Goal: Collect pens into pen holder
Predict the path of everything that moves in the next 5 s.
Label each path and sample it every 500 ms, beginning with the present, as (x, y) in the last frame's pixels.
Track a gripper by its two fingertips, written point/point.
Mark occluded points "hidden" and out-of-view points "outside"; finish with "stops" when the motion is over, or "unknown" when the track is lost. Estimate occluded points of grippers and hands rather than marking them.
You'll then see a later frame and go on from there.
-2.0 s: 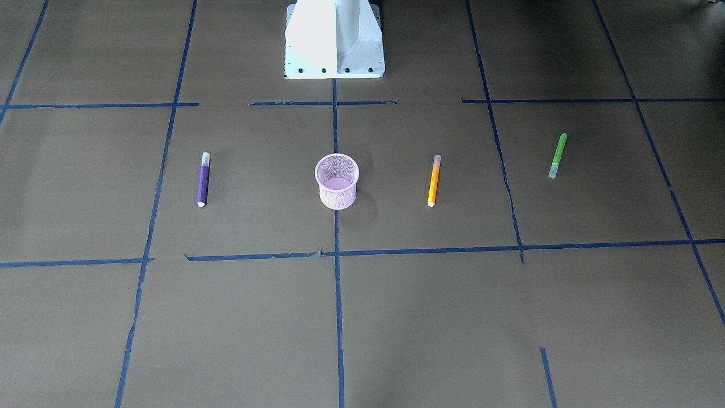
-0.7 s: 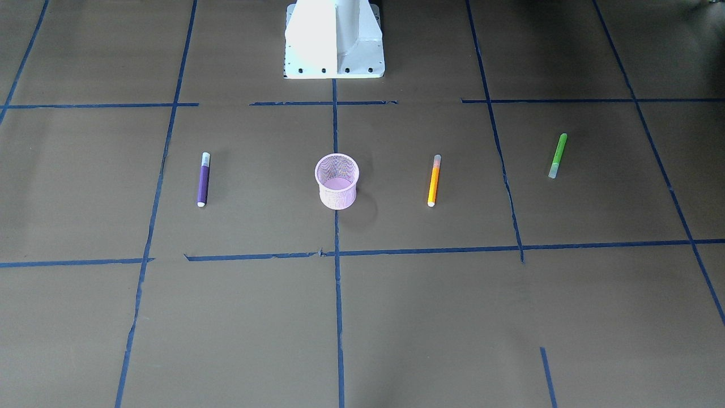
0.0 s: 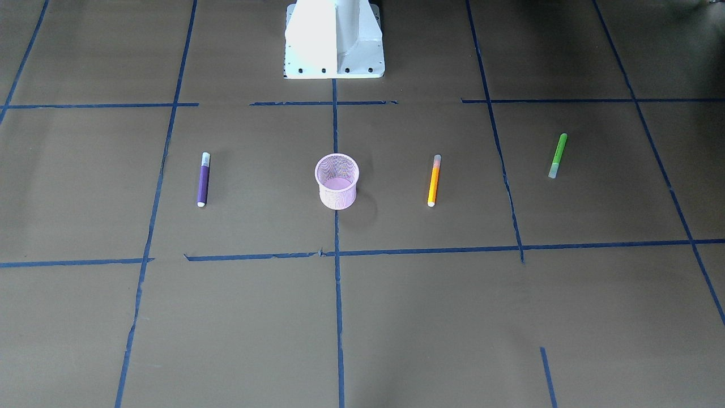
robot's left gripper: outside/(715, 165) (662, 191)/(622, 172) (623, 193)/(586, 173) (614, 192)/(577, 172) (607, 183)/(571, 166) (584, 174)/(550, 159) (571, 171)/(540, 156) (564, 169)/(535, 156) (562, 168)/(538, 157) (553, 164)/(547, 162) (551, 164)/(545, 161)

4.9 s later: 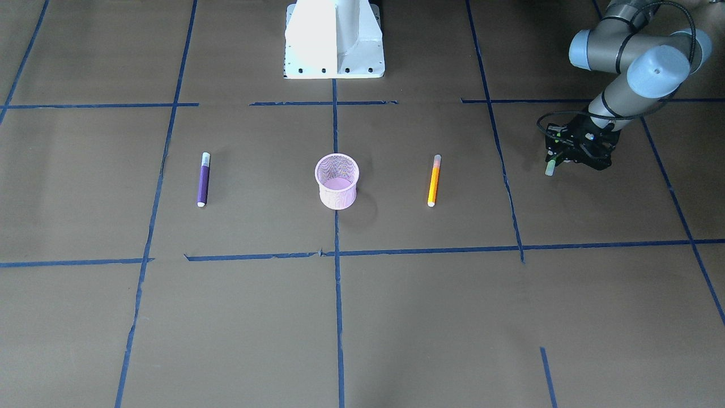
green pen: (555, 153) (536, 152) (492, 152) (394, 157) (350, 167) (335, 175) (338, 181) stops
robot's left gripper: (552, 164)/(546, 160) (532, 165)/(524, 161) (462, 166)/(454, 161) (391, 164)/(383, 158) (338, 170)/(331, 164) (334, 181)/(327, 175) (341, 190)/(333, 185) (347, 192)/(327, 175) (359, 179)/(324, 147) (400, 195)/(363, 162) (436, 206)/(398, 180)

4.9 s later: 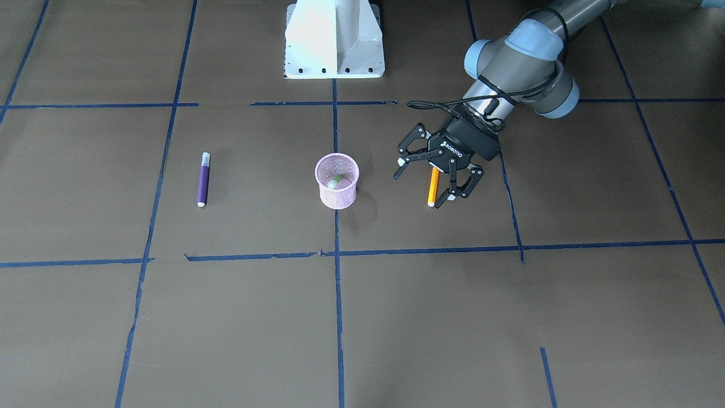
robot's left gripper: (433, 206)/(395, 179) (444, 207)/(407, 183) (444, 208)/(407, 184) (446, 210)/(409, 186) (449, 210)/(413, 187) (451, 210)/(414, 187) (454, 210)/(418, 187) (454, 210)/(418, 187) (455, 208)/(418, 188) (458, 204)/(421, 187) (450, 200)/(415, 185)
robot's right gripper: outside outside outside outside outside outside outside outside outside outside (42, 231)/(33, 237)

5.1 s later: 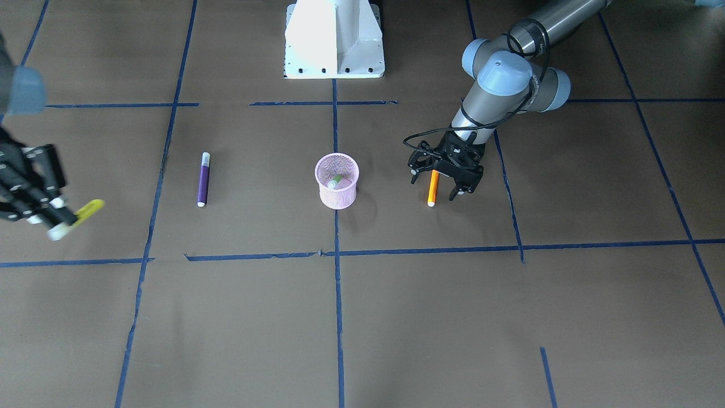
yellow pen: (77, 219) (174, 201) (254, 185) (297, 172) (329, 164) (333, 171) (337, 176) (341, 175) stops
robot's right gripper: (75, 225)/(66, 232) (197, 201)/(188, 208) (266, 187)/(258, 193) (318, 169)/(310, 175) (343, 157)/(335, 161) (342, 171)/(334, 175) (351, 173)/(333, 182) (363, 153)/(321, 176) (347, 150)/(302, 172) (341, 149)/(296, 172) (339, 148)/(294, 171)

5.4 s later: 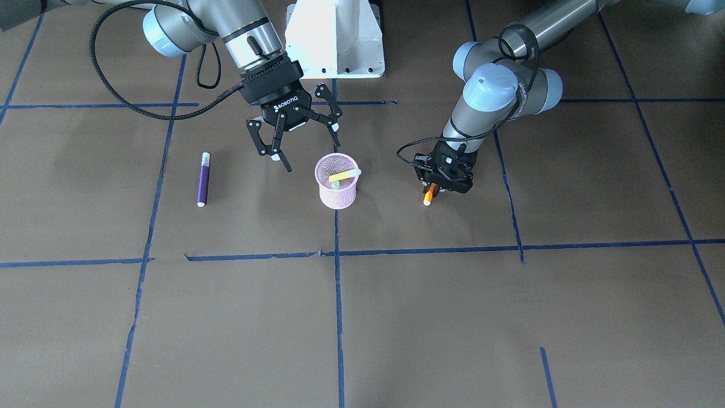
orange pen: (434, 181) (432, 176) (431, 171) (420, 167) (387, 166) (355, 165) (339, 167) (337, 171) (334, 175) (333, 179) (333, 182)
robot's left gripper: (432, 195)/(424, 191) (432, 189)/(425, 187) (428, 180)/(421, 177) (411, 180)/(403, 176) (375, 172)/(369, 165) (347, 169)/(341, 163) (332, 171)/(325, 165) (329, 183)/(322, 177) (329, 186)/(322, 180) (333, 183)/(312, 164) (346, 182)/(310, 147)
robot's right gripper: (339, 148)/(294, 171) (337, 148)/(292, 171) (296, 153)/(249, 173) (234, 153)/(186, 163) (220, 157)/(172, 163) (219, 157)/(171, 164) stops

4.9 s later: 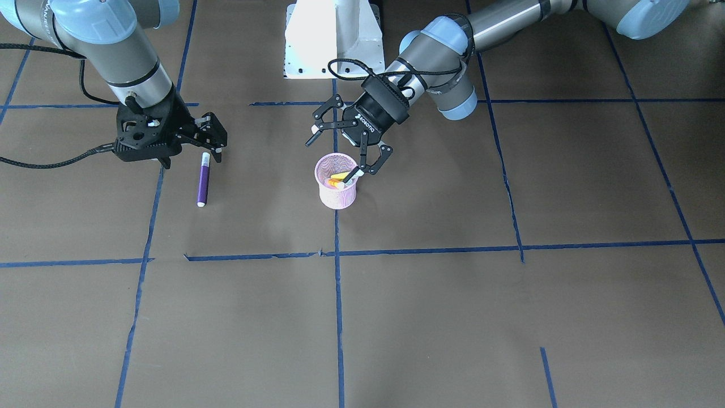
purple pen: (204, 179) (204, 179) (204, 179) (204, 179) (204, 179) (204, 179) (204, 179) (205, 178) (209, 174) (237, 164) (285, 152)
robot's left gripper: (343, 181)/(308, 147) (387, 190)/(345, 155) (484, 203)/(440, 171) (539, 207)/(495, 175) (544, 210)/(501, 178) (544, 210)/(501, 178) (543, 211)/(502, 181) (542, 212)/(503, 183) (548, 213)/(508, 185) (591, 218)/(545, 191) (649, 219)/(600, 196)
robot's right gripper: (217, 161)/(171, 167) (226, 165)/(182, 166) (224, 180)/(183, 184) (224, 194)/(184, 197) (225, 195)/(188, 198) (221, 197)/(187, 200) (217, 199)/(193, 200) (211, 198)/(203, 198) (215, 194)/(207, 195) (238, 179)/(229, 182) (294, 162)/(285, 166)

